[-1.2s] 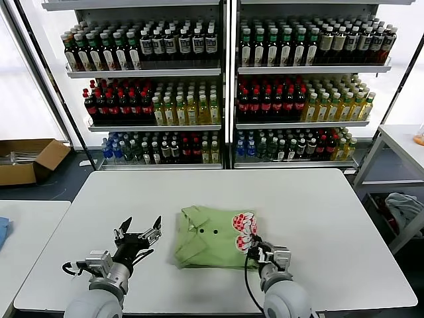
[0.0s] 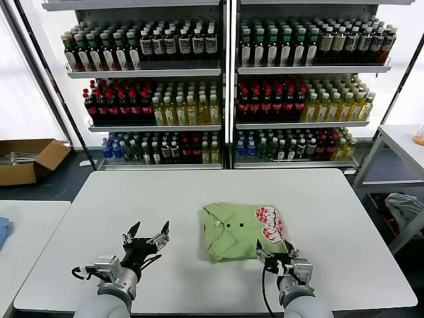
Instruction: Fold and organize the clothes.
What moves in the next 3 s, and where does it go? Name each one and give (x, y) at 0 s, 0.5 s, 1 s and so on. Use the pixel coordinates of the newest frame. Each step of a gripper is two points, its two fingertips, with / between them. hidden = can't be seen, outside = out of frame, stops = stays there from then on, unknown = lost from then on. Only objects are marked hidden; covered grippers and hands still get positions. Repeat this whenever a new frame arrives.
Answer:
robot's left gripper: (140, 223)/(167, 222) (142, 225)/(169, 224) (140, 223)/(167, 222) (131, 217)/(159, 215) (122, 213)/(151, 211) (117, 213)/(146, 211) (117, 212)/(147, 210)
robot's right gripper: (288, 237)/(262, 236) (281, 251)/(256, 248) (284, 246)/(259, 242) (313, 221)/(282, 222) (341, 225)/(309, 223) (344, 227)/(312, 225) (340, 228)/(308, 227)

